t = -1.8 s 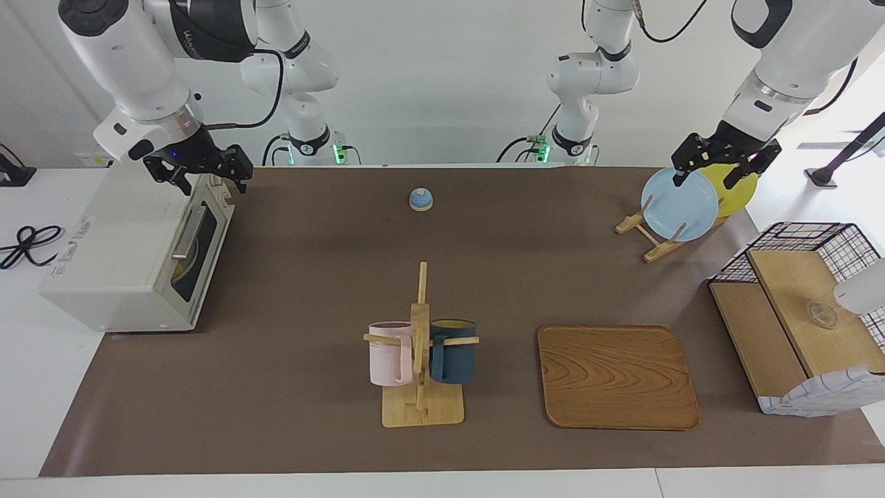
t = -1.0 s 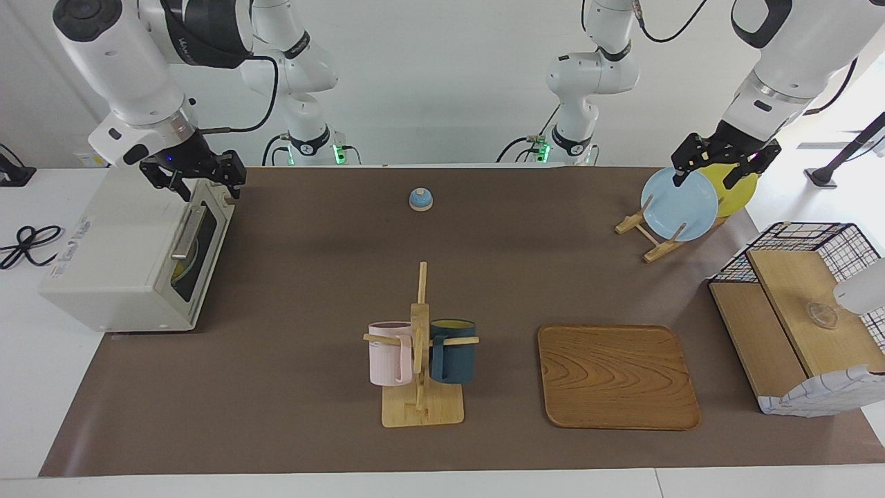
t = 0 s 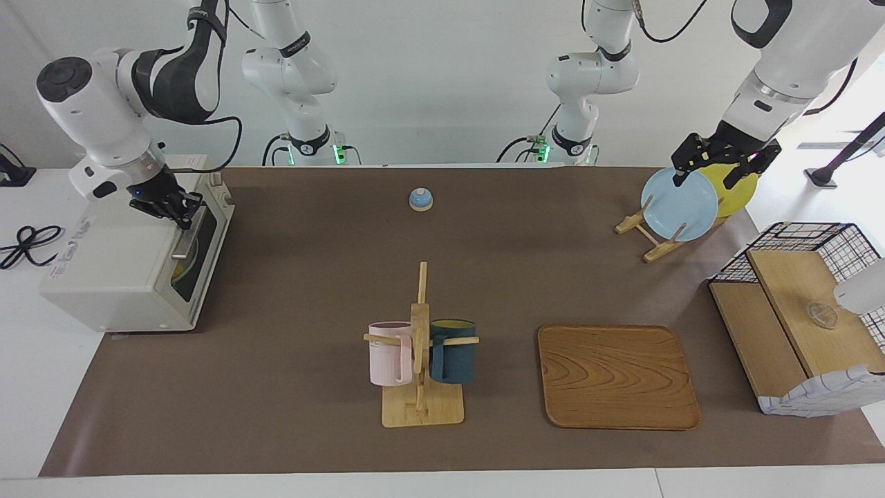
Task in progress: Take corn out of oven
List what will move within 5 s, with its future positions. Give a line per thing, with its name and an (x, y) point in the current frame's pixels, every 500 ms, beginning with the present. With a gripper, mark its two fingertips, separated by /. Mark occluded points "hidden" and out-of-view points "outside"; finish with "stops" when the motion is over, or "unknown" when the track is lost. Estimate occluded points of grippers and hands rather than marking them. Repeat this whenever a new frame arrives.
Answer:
oven door: (196, 253) (197, 253) (205, 252) (217, 254) (234, 262) (240, 270) stops
pale green plate: (191, 260) (191, 260) (191, 260) (191, 260) (191, 260) (191, 260) (191, 260) (193, 260) (196, 260) (201, 259) (234, 261)
yellow corn cob: hidden hidden hidden (196, 256) (196, 256) (196, 256) (196, 256) (198, 256) (200, 256) (204, 255) (230, 259)
robot's right gripper: (186, 226)/(186, 226) (185, 230)/(185, 230) (191, 232)/(191, 232) (241, 253)/(242, 253) (266, 280)/(267, 279) (279, 294)/(279, 294) (308, 288)/(308, 288) (247, 260)/(263, 262) (236, 253)/(253, 256) (240, 254)/(248, 255) (269, 254)/(271, 254)

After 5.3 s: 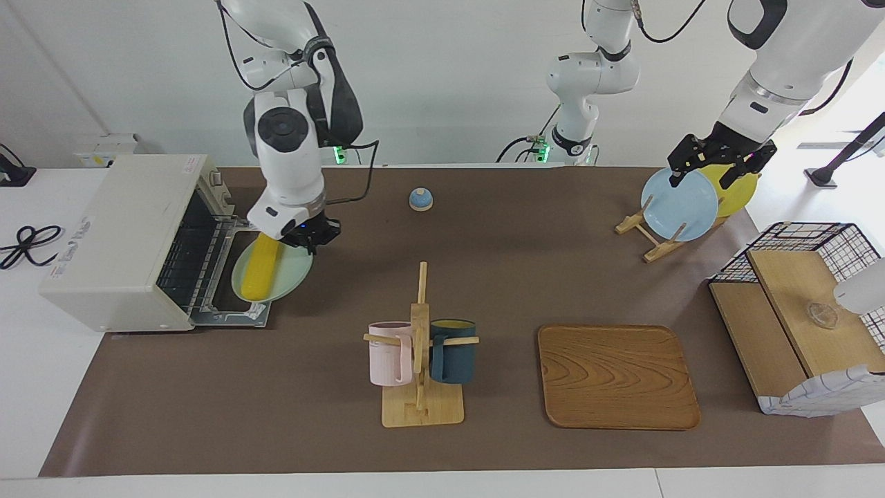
oven door: (242, 273) (242, 273) (242, 273) (242, 273) (242, 273) (242, 273) (241, 272) (239, 269) (220, 257) (203, 253) (196, 253)
pale green plate: (272, 267) (386, 267) (433, 273) (440, 276) stops
yellow corn cob: (261, 264) (371, 262) (424, 271) (438, 276) (438, 277) (437, 277) (437, 277) (437, 278) (448, 280) (537, 297) (609, 331)
robot's left gripper: (677, 184)/(723, 185) (677, 184)/(723, 185) (676, 184)/(722, 184) (661, 183)/(707, 186) (618, 187)/(665, 195) (515, 214)/(557, 224) (440, 253)/(476, 265) (421, 276)/(456, 287) (431, 283)/(452, 287) (522, 287)/(545, 288) (614, 345)/(635, 343)
robot's right gripper: (311, 252)/(312, 252) (446, 267)/(447, 267) (475, 271)/(476, 271) (468, 271)/(482, 272) (405, 276)/(411, 276) (313, 273)/(313, 273) (288, 279)/(289, 279) (281, 278)/(282, 278) (245, 249)/(245, 249) (197, 229)/(197, 229) (184, 211)/(198, 211)

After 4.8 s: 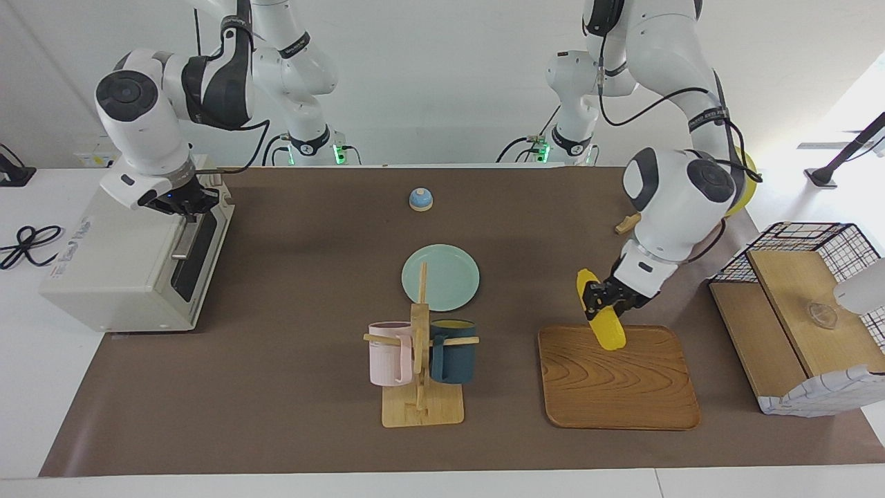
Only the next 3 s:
yellow corn cob: (600, 310) (622, 362) (624, 374) stops
robot's left gripper: (592, 319)/(614, 318) (616, 373)/(637, 371) (617, 383)/(638, 382) (617, 372)/(657, 371) (648, 277)/(692, 277) (668, 170)/(716, 168) (670, 144)/(717, 141)
robot's right gripper: (190, 219)/(192, 219) (184, 203)/(222, 200) (199, 204)/(249, 199) (208, 202)/(257, 197) stops

